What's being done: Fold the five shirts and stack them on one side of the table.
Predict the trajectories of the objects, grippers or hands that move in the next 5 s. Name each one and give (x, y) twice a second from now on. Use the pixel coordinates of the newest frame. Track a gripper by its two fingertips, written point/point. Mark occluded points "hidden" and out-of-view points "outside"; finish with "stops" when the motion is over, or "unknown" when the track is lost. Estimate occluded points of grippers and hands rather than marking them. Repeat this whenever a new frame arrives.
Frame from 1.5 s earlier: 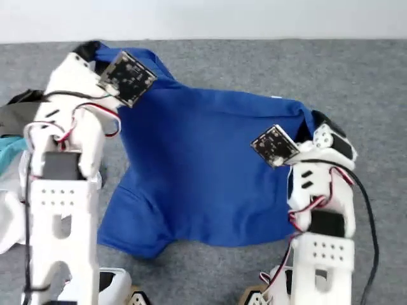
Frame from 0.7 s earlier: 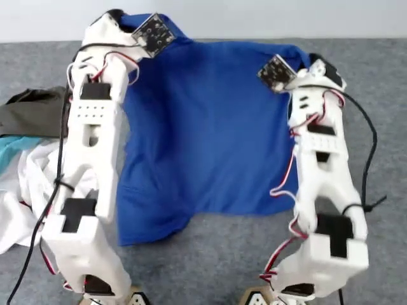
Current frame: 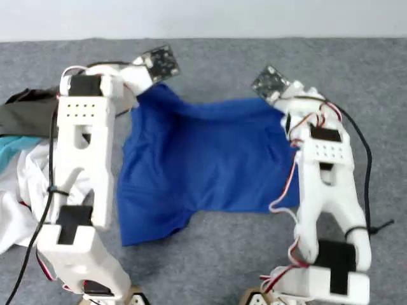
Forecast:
blue printed T-shirt: (202, 161) (203, 167) (203, 173) (204, 177) (205, 177) stops
left gripper: (132, 98)/(137, 102) (131, 133)/(136, 135) (130, 168)/(136, 168) (127, 188)/(133, 186) (123, 184)/(128, 182) (128, 184)/(135, 180) (131, 164)/(141, 163) (128, 156)/(138, 155) (124, 147)/(134, 147) (109, 140)/(119, 140) (78, 135)/(88, 135)
right gripper: (286, 119)/(291, 116) (289, 140)/(293, 136) (291, 160)/(296, 156) (293, 174)/(298, 170) (294, 180)/(299, 176) (303, 196)/(308, 192) (293, 183)/(301, 178) (292, 175)/(301, 170) (291, 166)/(301, 162) (290, 159)/(301, 156) (289, 154)/(301, 150)

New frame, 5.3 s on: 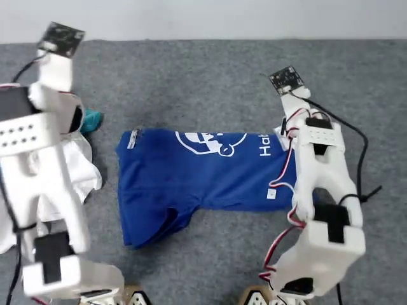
blue printed T-shirt: (207, 176) (207, 176) (207, 176) (207, 176) (207, 176) (207, 176) (208, 176) (211, 174) (217, 170) (219, 168) (219, 168)
left gripper: (58, 132)/(70, 132) (11, 159)/(23, 156) (1, 186)/(13, 182) (4, 189)/(15, 185) stops
right gripper: (289, 151)/(300, 147) (244, 169)/(254, 161) (181, 196)/(189, 186) (170, 203)/(178, 191) (156, 220)/(165, 206) (147, 238)/(153, 226) (147, 230)/(150, 224) (150, 206)/(153, 201) (160, 178)/(164, 173) (168, 164)/(172, 159) (171, 156)/(175, 151)

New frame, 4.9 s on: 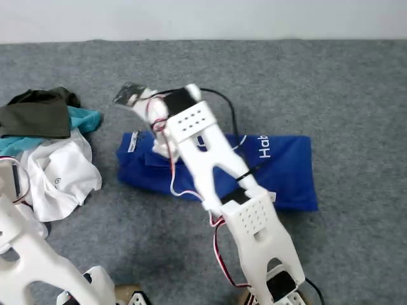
blue printed T-shirt: (219, 168) (220, 168) (220, 168) (220, 168) (220, 168) (220, 168) (220, 168) (233, 170) (247, 173) (263, 176) (265, 177)
right gripper: (170, 156)/(175, 151) (172, 156)/(177, 150) (173, 155)/(180, 148) (174, 154)/(182, 147) (187, 146)/(195, 139) (242, 152)/(253, 147) (289, 169)/(303, 168) (305, 172)/(316, 172) (321, 175)/(329, 176) (337, 178)/(343, 180) (320, 173)/(326, 174)

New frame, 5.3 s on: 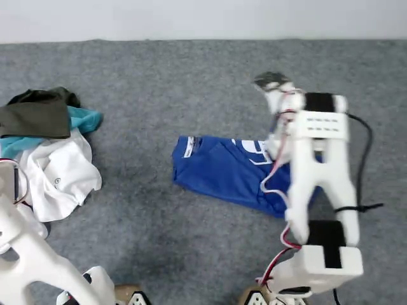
blue printed T-shirt: (249, 173) (230, 172) stops
left gripper: (6, 191)/(17, 187) (6, 191)/(17, 187) (7, 193)/(18, 189) (10, 196)/(21, 193) (12, 198)/(23, 195) (9, 201)/(19, 199) (0, 218)/(6, 215) (0, 220)/(4, 217) (0, 220)/(4, 217) (0, 220)/(4, 217) (0, 229)/(4, 226)
right gripper: (281, 163)/(286, 161) (231, 164)/(236, 160) (217, 165)/(222, 162) (208, 169)/(214, 165) (206, 172)/(212, 168) (216, 175)/(223, 172) (188, 190)/(195, 186) (208, 185)/(215, 181) (189, 197)/(195, 192) (200, 179)/(206, 174) (201, 173)/(209, 168)

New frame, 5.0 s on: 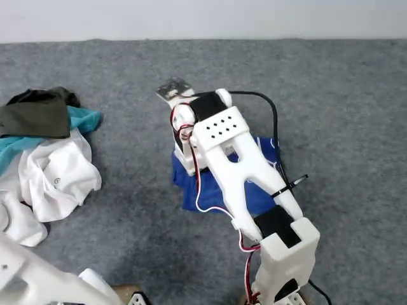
left gripper: (0, 229)/(4, 226) (14, 250)/(24, 247) (19, 254)/(29, 251) (24, 257)/(33, 255) (27, 257)/(37, 255) (28, 255)/(38, 254) stops
right gripper: (201, 173)/(209, 168) (196, 186)/(203, 182) (188, 188)/(196, 184) (181, 191)/(188, 187) (185, 182)/(192, 178) (194, 169)/(201, 166) (198, 162)/(205, 159) (200, 158)/(207, 155) (200, 155)/(207, 152) (192, 157)/(199, 153) (197, 161)/(204, 158)

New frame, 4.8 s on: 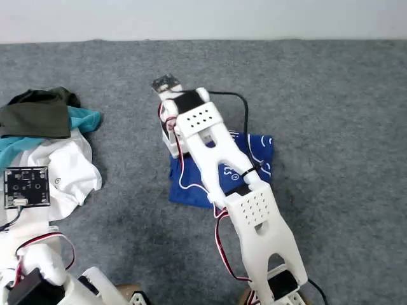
blue printed T-shirt: (221, 168) (221, 168) (221, 168) (221, 168) (221, 168) (231, 163) (249, 154) (266, 145) (273, 142) (272, 143) (270, 144)
right gripper: (185, 159)/(192, 155) (214, 164)/(222, 162) (232, 173)/(240, 171) (237, 184)/(244, 182) (237, 189)/(244, 186) (249, 176)/(256, 174) (268, 155)/(275, 154) (286, 134)/(294, 134) (272, 148)/(279, 147) (252, 161)/(259, 160) (256, 149)/(264, 148)

